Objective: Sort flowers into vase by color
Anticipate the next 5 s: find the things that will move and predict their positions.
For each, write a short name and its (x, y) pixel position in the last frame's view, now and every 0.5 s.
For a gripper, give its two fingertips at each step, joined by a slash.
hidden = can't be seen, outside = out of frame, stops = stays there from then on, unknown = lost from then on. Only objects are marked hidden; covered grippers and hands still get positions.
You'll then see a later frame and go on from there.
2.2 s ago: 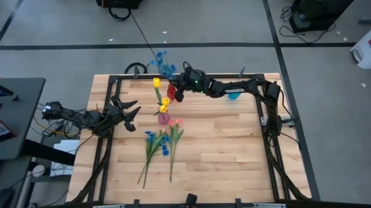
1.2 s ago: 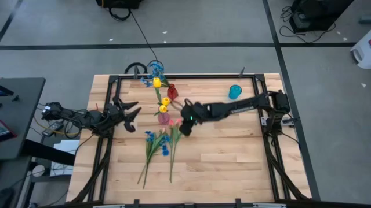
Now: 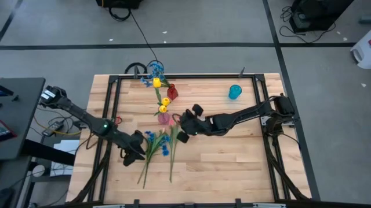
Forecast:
blue flower bunch: (154, 150) (154, 150) (155, 151) (156, 151) (157, 151) (163, 154) (165, 158) stops
pale pink tulip: (152, 155) (152, 155) (152, 155) (153, 153) (153, 151) (158, 150) (163, 144) (179, 142) (181, 136) (183, 131) (185, 128)
pink tulip: (172, 146) (172, 146) (172, 146) (175, 147) (178, 148) stops
robot's left gripper: (145, 154)/(145, 159) (148, 155)/(149, 159) (149, 157)/(151, 161) (150, 154)/(152, 159) (152, 155)/(152, 155) (151, 154)/(151, 154) (159, 146)/(159, 146) (177, 142)/(177, 142) (183, 141)/(183, 141) (183, 135)/(183, 135) (183, 133)/(183, 133)
robot's right gripper: (178, 120)/(179, 118) (182, 113)/(184, 110) (188, 113)/(190, 110) (188, 114)/(190, 111) (188, 114)/(190, 111) (191, 118)/(193, 116) (193, 122)/(195, 120) (197, 139)/(199, 137) (208, 141)/(211, 136) (198, 143)/(201, 138) (181, 136)/(185, 128)

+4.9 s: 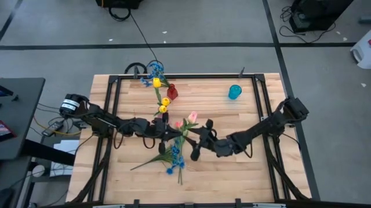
pale pink tulip: (185, 128) (186, 128) (205, 113) (222, 96) (233, 80) (237, 77) (239, 78) (238, 82) (235, 84) (231, 84) (231, 84)
robot's left gripper: (183, 133)/(183, 134) (183, 133)/(183, 133) (182, 134)/(182, 140) (179, 146)/(177, 153) (180, 145)/(178, 152) (180, 144)/(179, 151) (180, 143)/(179, 150) (180, 142)/(179, 149) (179, 142)/(178, 149) (171, 153)/(170, 159) (157, 157)/(156, 163)
robot's right gripper: (183, 136)/(187, 129) (179, 131)/(182, 126) (186, 125)/(186, 123) (218, 92)/(220, 91) (230, 77)/(231, 77) (236, 76)/(238, 75) (236, 76)/(237, 76) (236, 81)/(238, 80) (227, 89)/(232, 87) (224, 104)/(229, 102) (213, 119)/(216, 116)

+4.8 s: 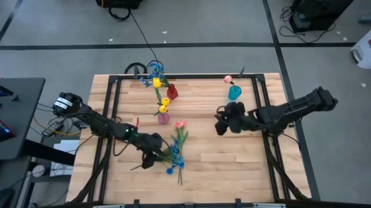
blue flower bunch: (165, 158) (165, 158) (165, 158) (165, 158) (166, 159) (173, 155) (188, 143) (194, 132) (196, 130) (198, 131) (200, 128)
robot's left gripper: (163, 155)/(162, 161) (151, 153)/(151, 159) (152, 156)/(152, 162) (153, 156)/(153, 162) (155, 158)/(155, 158) (159, 152)/(159, 153) (176, 140)/(176, 141) (186, 129)/(186, 129) (192, 129)/(192, 129) stops
robot's right gripper: (215, 115)/(218, 112) (213, 120)/(216, 116) (215, 119)/(217, 115) (214, 120)/(217, 116) (214, 119)/(217, 116) (212, 123)/(215, 119) (208, 130)/(210, 125) (201, 132)/(202, 127) (189, 134)/(190, 128) (186, 132)/(187, 128) (187, 130)/(187, 129)

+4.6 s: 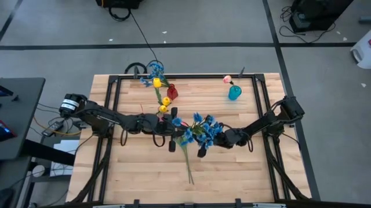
blue flower bunch: (199, 131) (200, 128) (202, 124) (185, 107) (172, 89) (169, 73) (168, 70) (170, 72) (171, 76) (173, 80) (173, 81)
robot's left gripper: (193, 130)/(193, 130) (191, 126)/(191, 131) (182, 143)/(180, 150) (162, 150)/(159, 157) (152, 144)/(149, 151) (152, 141)/(150, 147) (153, 138)/(151, 144) (153, 135)/(152, 142) (154, 135)/(152, 141) (154, 133)/(153, 140) (153, 145)/(150, 151)
robot's right gripper: (186, 131)/(187, 129) (187, 129)/(187, 129) (188, 123)/(189, 122) (173, 111)/(174, 111) (172, 94)/(173, 93) (171, 80)/(172, 79) (171, 74)/(171, 73) (170, 82)/(170, 81) (169, 84)/(172, 81) (176, 97)/(180, 94) (181, 134)/(184, 130)

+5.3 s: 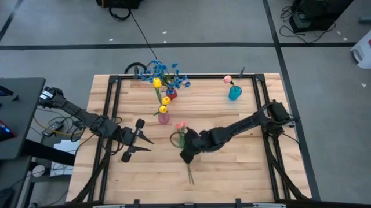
pink tulip: (185, 148) (185, 148) (185, 148) (185, 148) (185, 147) (186, 147) (186, 147) (192, 139) (206, 130) (222, 114) (243, 91)
robot's right gripper: (185, 150)/(189, 146) (183, 157)/(187, 153) (182, 157)/(186, 154) (184, 152)/(188, 149) (185, 147)/(188, 145) (185, 150)/(187, 148) (186, 148)/(187, 148) (194, 141)/(194, 141) (208, 135)/(208, 135) (224, 122)/(225, 121) (239, 95)/(240, 95)

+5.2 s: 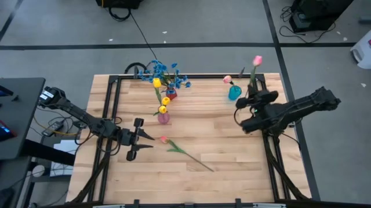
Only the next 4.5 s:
pink tulip: (253, 81) (234, 83) (237, 71) (240, 68) (243, 69) (242, 69) (237, 73) (234, 80) (234, 84) (234, 84)
robot's right gripper: (248, 86)/(248, 86) (233, 88)/(233, 88) (236, 72)/(236, 72) (240, 70)/(240, 70) (243, 71)/(243, 71) (241, 71)/(241, 71) (236, 76)/(237, 76) (234, 82)/(237, 80) (234, 85)/(240, 83) (232, 91)/(237, 89)

